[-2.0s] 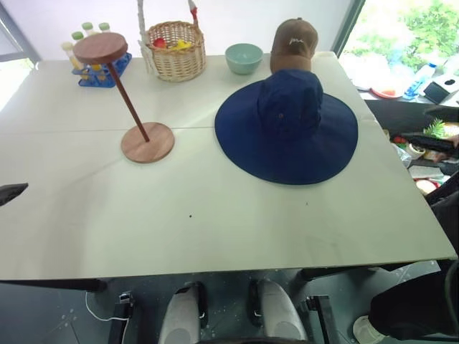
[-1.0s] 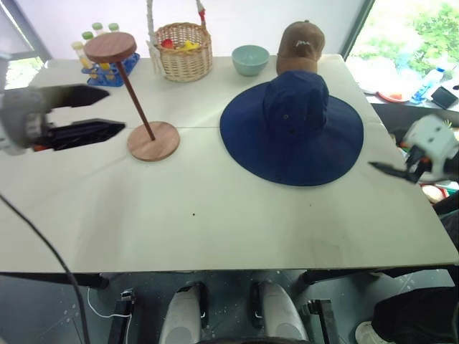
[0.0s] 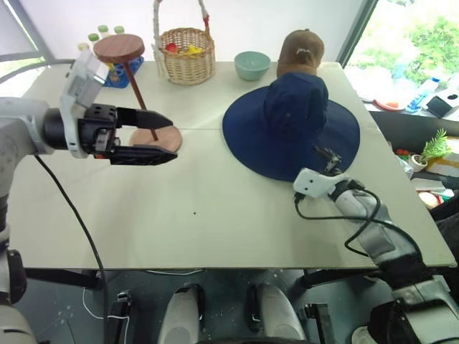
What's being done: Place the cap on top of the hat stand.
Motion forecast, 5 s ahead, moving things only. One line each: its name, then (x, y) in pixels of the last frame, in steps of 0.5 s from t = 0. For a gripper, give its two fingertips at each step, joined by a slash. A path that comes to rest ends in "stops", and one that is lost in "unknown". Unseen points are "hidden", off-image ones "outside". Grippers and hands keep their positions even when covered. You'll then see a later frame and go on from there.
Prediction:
blue wide-brimmed hat: (291, 127) (289, 123) (279, 107) (261, 53) (233, 25) (186, 21) (169, 20) (160, 17) (140, 9) (122, 5) (92, 2)
left gripper: (173, 123)/(178, 156) (168, 117)/(175, 149) (150, 99)/(164, 131) (104, 71)/(130, 99) (58, 59)/(93, 86) outside outside outside outside outside outside
right gripper: (314, 148)/(298, 176) (307, 150)/(302, 161) (302, 130)/(300, 133) (307, 49)/(306, 53) outside outside outside outside outside outside outside

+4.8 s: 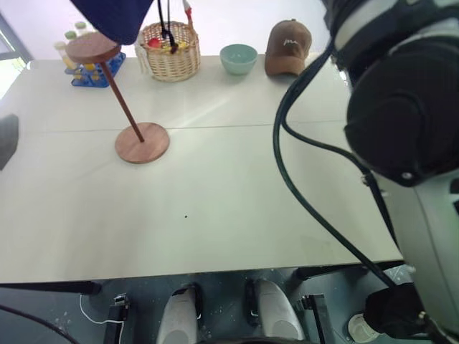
blue wide-brimmed hat: (113, 3) (61, 1) (76, 30) (85, 56) (109, 62) (126, 65) (133, 77) (141, 92) (139, 105) (130, 116) (132, 115)
wooden hat stand: (128, 98) (128, 98) (128, 98) (128, 98) (128, 96) (132, 98) (136, 101) (141, 101) hidden hidden hidden
right gripper: outside outside outside outside outside (184, 13)/(184, 17) (197, 55)/(197, 59) (199, 84)/(199, 89) (197, 111)/(197, 115) (194, 133)/(194, 137) (195, 127)/(195, 131)

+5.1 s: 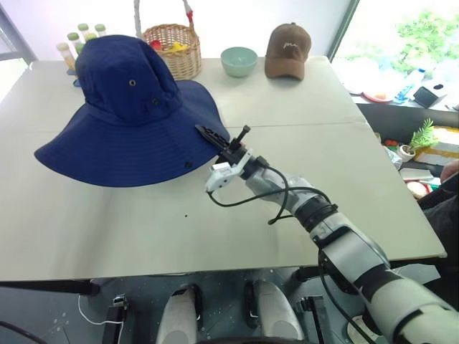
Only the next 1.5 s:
right gripper: (195, 125)/(195, 130) (203, 109)/(189, 142) (234, 127)/(222, 156) (288, 105)/(280, 142)

